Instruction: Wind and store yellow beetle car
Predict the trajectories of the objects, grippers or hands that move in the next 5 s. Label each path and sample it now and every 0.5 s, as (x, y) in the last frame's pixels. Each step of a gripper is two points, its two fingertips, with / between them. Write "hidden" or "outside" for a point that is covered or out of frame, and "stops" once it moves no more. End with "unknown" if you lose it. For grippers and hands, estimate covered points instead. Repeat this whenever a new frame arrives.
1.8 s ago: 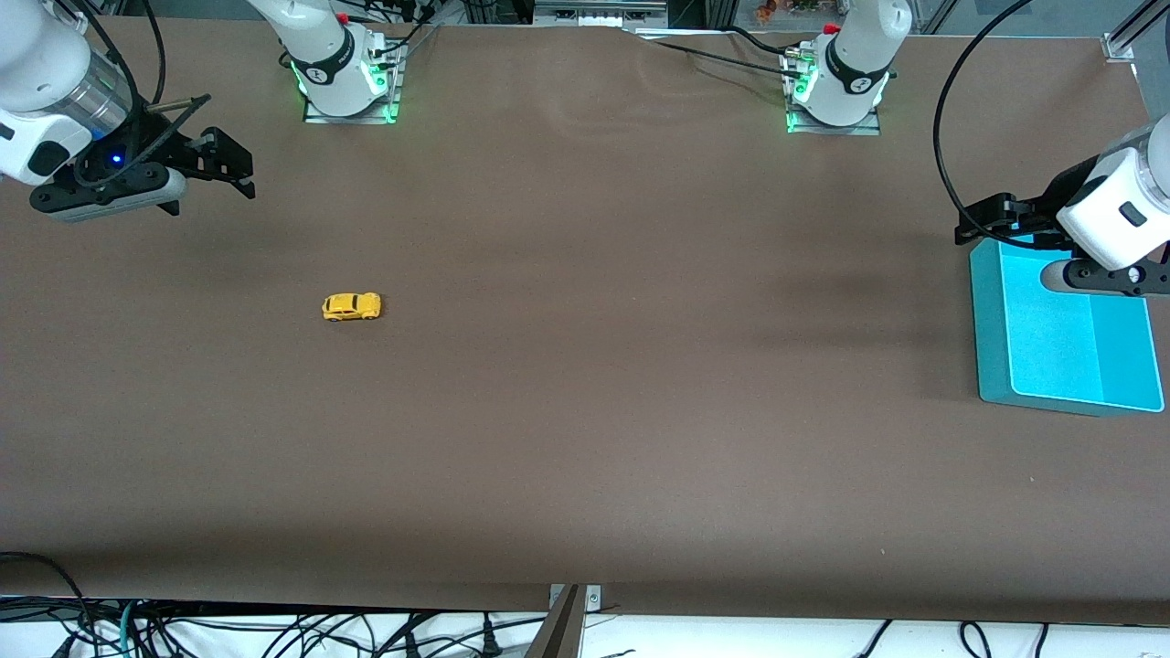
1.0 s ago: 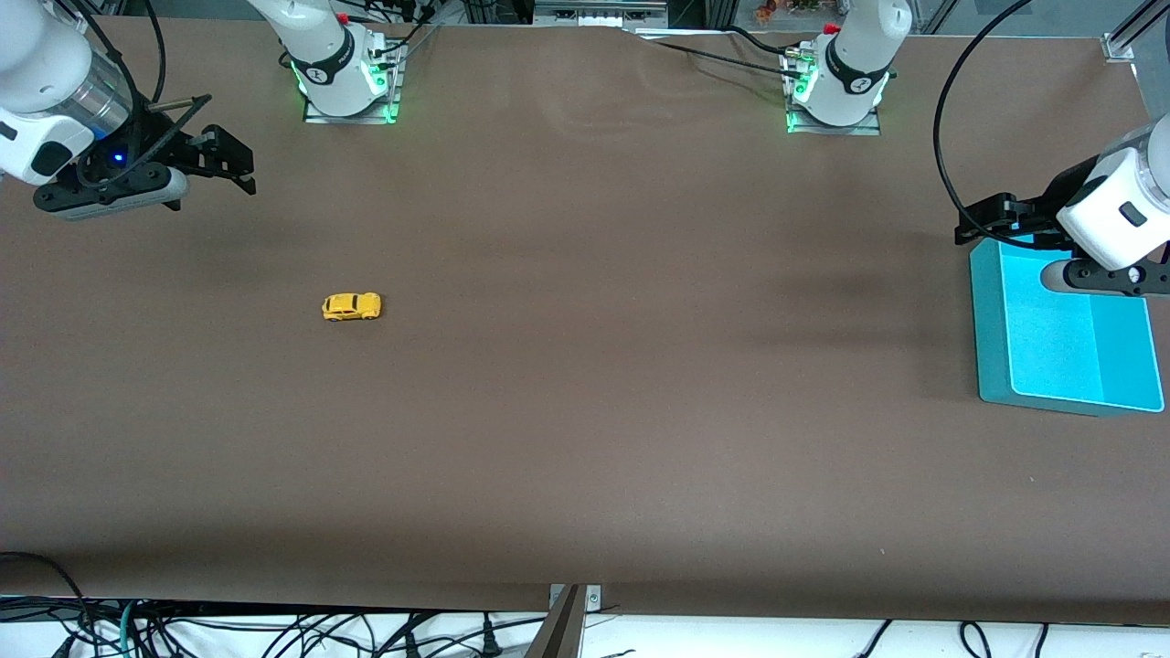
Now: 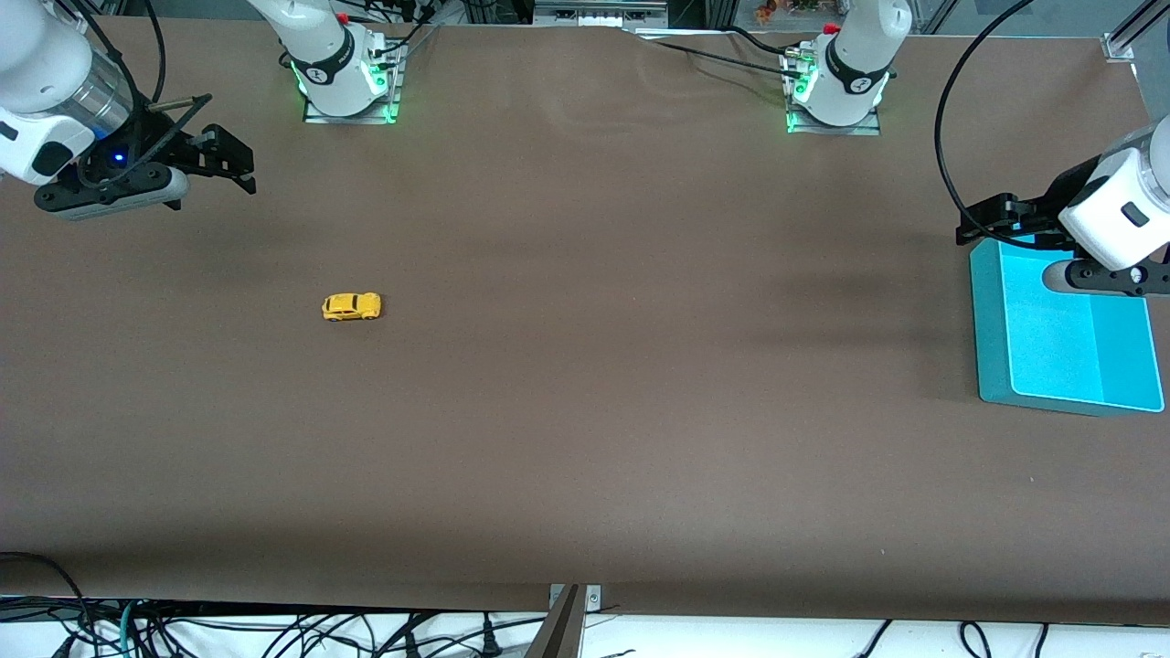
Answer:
robot's right gripper: (182, 203)/(250, 188) (182, 202)/(250, 188) (182, 202)/(251, 187) (182, 201)/(251, 187) (196, 202)/(261, 185) (235, 243)/(292, 219) (293, 284)/(324, 241) (329, 316)/(338, 270) (346, 328)/(350, 283) (344, 318)/(347, 283) (344, 316)/(346, 287)

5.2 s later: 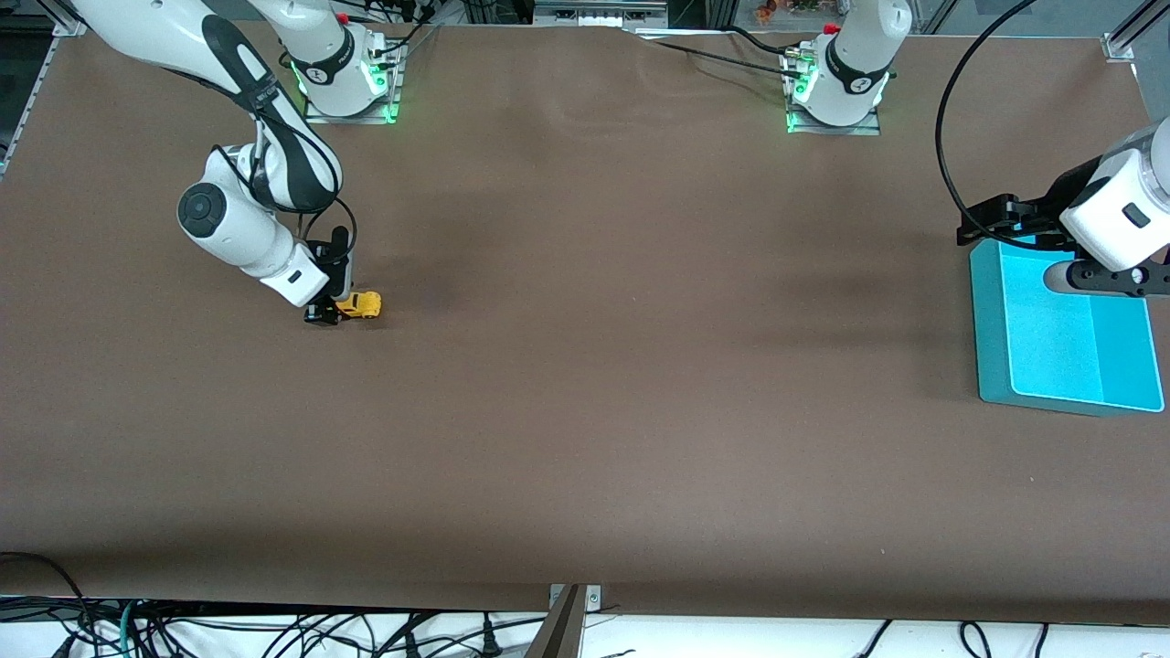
yellow toy beetle car: (351, 305) (351, 305) (350, 305) (325, 309) (289, 309) (269, 307) (286, 305) (369, 301) (517, 298) (657, 294) (715, 292)
robot's left gripper: (962, 237)/(1033, 241) (962, 237)/(1033, 241) (962, 237)/(1034, 241) (962, 237)/(1034, 241) (962, 237)/(1034, 241) (962, 237)/(1034, 241) (962, 237)/(1034, 241) (962, 237)/(1034, 241) (960, 236)/(1032, 241) (957, 236)/(1029, 241) (911, 223)/(974, 251)
robot's right gripper: (343, 317)/(345, 286) (343, 313)/(344, 293) (342, 315)/(342, 295) (315, 317)/(317, 297) (278, 317)/(279, 298) (257, 316)/(258, 297) (259, 318)/(260, 292) (256, 337)/(257, 293) (222, 341)/(226, 291) (174, 296)/(199, 240) (123, 241)/(187, 196)

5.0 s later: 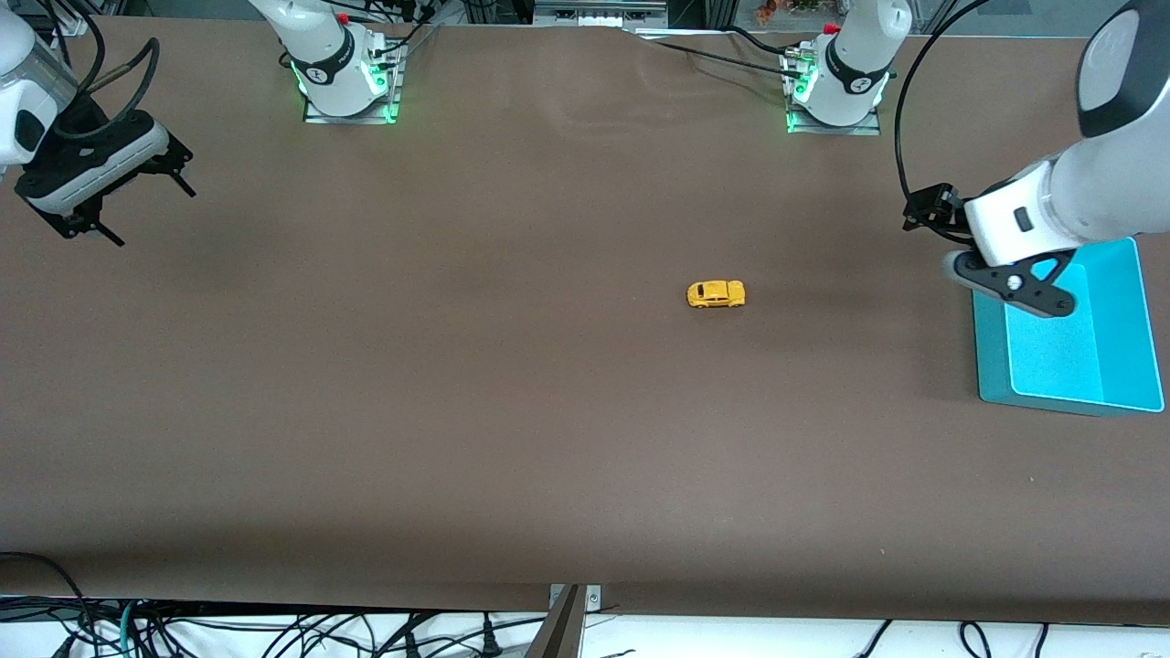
yellow toy beetle car: (717, 292) (718, 292) (718, 292) (718, 292) (718, 292) (718, 292) (718, 292) (718, 292) (720, 294) (778, 299) (898, 304)
robot's left gripper: (910, 223)/(973, 251) (886, 242)/(919, 294) (800, 255)/(816, 305) (741, 253)/(750, 300) (708, 259)/(714, 303) (704, 259)/(708, 302) (718, 266)/(725, 310) (715, 270)/(722, 309) (714, 281)/(717, 302) (750, 285)/(753, 307) (898, 294)/(901, 319)
robot's right gripper: (123, 239)/(188, 195) (148, 204)/(219, 188) (151, 197)/(221, 191) (159, 202)/(228, 195) (162, 202)/(232, 194) (169, 197)/(238, 189) stops

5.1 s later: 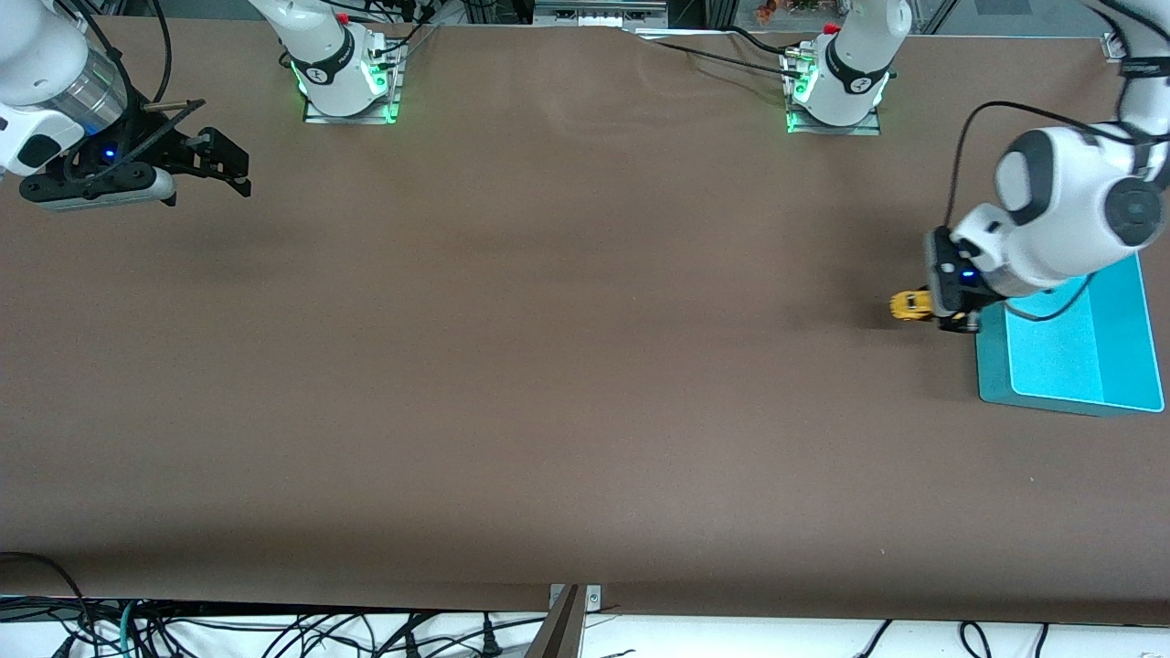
yellow toy beetle car: (920, 305) (1020, 291) (1044, 294) (1036, 305) (1032, 310) (1028, 315) stops
robot's left gripper: (926, 294)/(929, 318) (1041, 275)/(1044, 299) (1050, 285)/(1051, 308) (1025, 303)/(1025, 325) (1018, 309)/(1018, 330) (1034, 304)/(1035, 344) (1060, 290)/(1067, 340) (1018, 281)/(1036, 334) (934, 267)/(970, 319) (904, 245)/(965, 280) (936, 226)/(1014, 250)

